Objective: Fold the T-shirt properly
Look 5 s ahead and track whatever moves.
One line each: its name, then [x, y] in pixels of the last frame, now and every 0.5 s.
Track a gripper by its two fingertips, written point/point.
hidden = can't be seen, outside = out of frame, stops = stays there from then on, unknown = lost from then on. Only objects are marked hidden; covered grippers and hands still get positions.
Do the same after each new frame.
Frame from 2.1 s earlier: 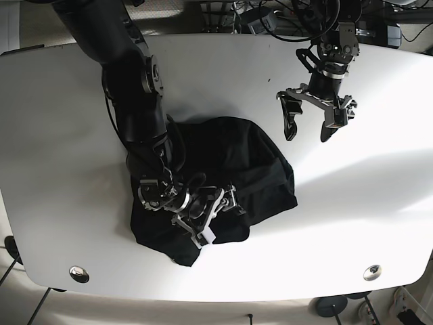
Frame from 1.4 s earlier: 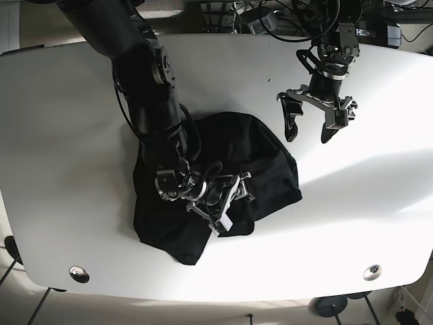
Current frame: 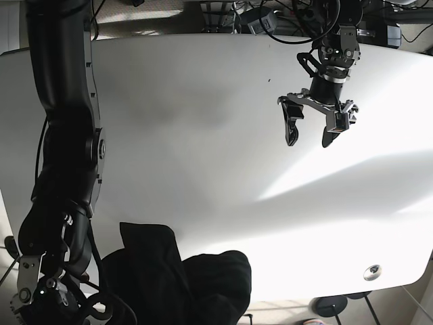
black T-shirt: [176, 288] [185, 267] [215, 254] [205, 257] [197, 256] [196, 254] [196, 256] [230, 259] [253, 286] [244, 252] [227, 179]
robot's left gripper: [326, 141]/[295, 139] [324, 152]/[293, 150] [309, 167]/[276, 163] [247, 177]/[216, 162] [243, 191]/[210, 182] [240, 195]/[209, 186] [225, 195]/[215, 191] [287, 208]/[286, 208] [414, 295]/[414, 295] [421, 226]/[421, 226] [407, 150]/[407, 150]
robot's right gripper: outside outside outside outside outside outside outside outside outside outside [113, 171]/[111, 171]

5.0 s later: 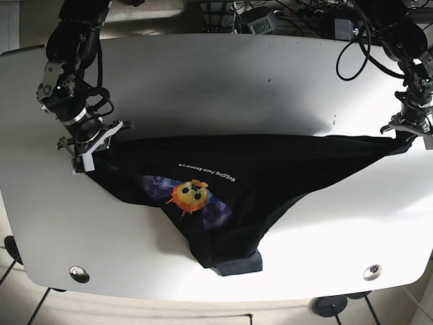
black T-shirt: [227, 179] [216, 135] [240, 125] [240, 125] [240, 125] [237, 130] [227, 138] [226, 133] [227, 131] [226, 129] [225, 120]
robot's left gripper: [407, 150]/[407, 150] [403, 107]/[403, 107] [414, 117]/[414, 117] [415, 119]/[414, 119] [415, 119]/[414, 119] [418, 127]/[418, 127] [419, 134]/[419, 134] [424, 140]/[423, 140] [424, 140]/[423, 140] [424, 140]/[423, 140] [426, 145]/[425, 145]
robot's right gripper: [113, 171]/[111, 171] [129, 90]/[127, 90] [139, 130]/[105, 130] [159, 160]/[129, 164] [166, 153]/[154, 157] [113, 157]/[111, 157] [76, 148]/[74, 147] [78, 128]/[70, 125] [118, 185]/[89, 179] [122, 173]/[100, 170] [99, 127]/[98, 127]

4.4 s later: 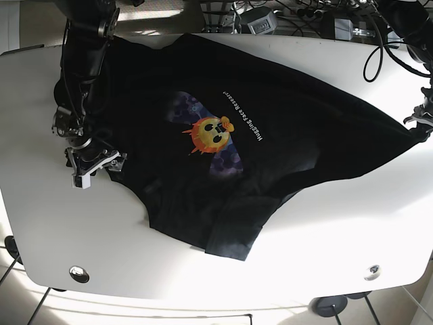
black T-shirt: [227, 131] [225, 122] [223, 112] [223, 112] [223, 112] [219, 122] [216, 154] [229, 246] [225, 240] [206, 147] [206, 146]
robot's left gripper: [424, 140]/[423, 140] [425, 149]/[424, 149] [414, 157]/[414, 157] [415, 156]/[415, 156] [415, 156]/[415, 156] [415, 156]/[414, 156] [396, 226]/[396, 226] outside [429, 259]/[428, 259] [390, 140]/[389, 140] [392, 151]/[391, 151]
robot's right gripper: [123, 177]/[94, 172] [102, 141]/[100, 141] [111, 141]/[78, 138] [141, 187]/[110, 186] [170, 172]/[138, 176] [148, 178]/[147, 178] [96, 233]/[95, 233] outside [78, 263]/[76, 263] [105, 115]/[98, 117] [97, 133]/[95, 134]

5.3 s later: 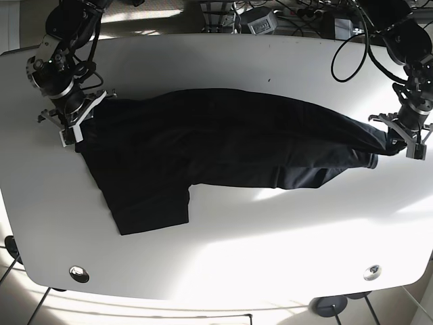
black T-shirt: [206, 147] [213, 200] [220, 254] [224, 231] [225, 205] [220, 168] [219, 153] [214, 157] stops
robot's left gripper: [392, 155]/[392, 155] [384, 230]/[384, 230] outside outside [392, 186]/[392, 186] [395, 122]/[395, 122] [398, 120]/[397, 120] [384, 156]/[377, 154] [405, 152]/[382, 147] [382, 132]/[363, 129] [378, 131]/[376, 131]
robot's right gripper: [91, 134]/[89, 134] [96, 202]/[95, 202] [79, 321]/[77, 321] outside [85, 154]/[83, 155] [88, 96]/[86, 96] [88, 75]/[86, 76] [89, 75]/[87, 76] [96, 78]/[95, 78] [89, 80]/[85, 80] [68, 72]/[40, 65]

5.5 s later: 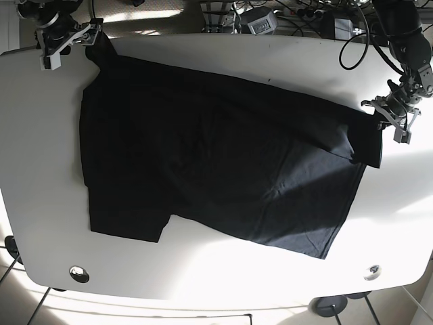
black T-shirt: [216, 154] [227, 142] [239, 131] [244, 126] [241, 126] [231, 128] [223, 132] [220, 139] stops
robot's left gripper: [378, 131]/[376, 131] [391, 132]/[388, 132] [402, 91]/[401, 91] [418, 91]/[399, 88] [414, 123]/[399, 121] [414, 123]/[400, 121] [409, 123]/[394, 120] [415, 135]/[400, 133] [405, 136]/[390, 133] stops
robot's right gripper: [99, 54]/[68, 53] [92, 55]/[89, 55] [75, 56]/[64, 61] [73, 87]/[45, 92] [109, 119]/[83, 122] [104, 119]/[102, 119] [84, 156]/[82, 156] [96, 167]/[70, 172] [145, 153]/[117, 164] [148, 149]/[132, 154] [136, 157]/[135, 157]

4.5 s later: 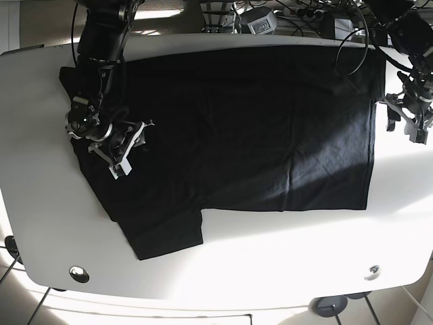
robot's right gripper: [148, 149]/[132, 154] [136, 157]/[135, 157] [130, 160]/[116, 163] [144, 152]/[125, 156] [148, 149]/[129, 153] [147, 148]/[133, 151] [128, 160]/[127, 160] [119, 177]/[118, 177] [113, 181]/[83, 185] [116, 219]/[91, 217] [113, 200]/[91, 197]

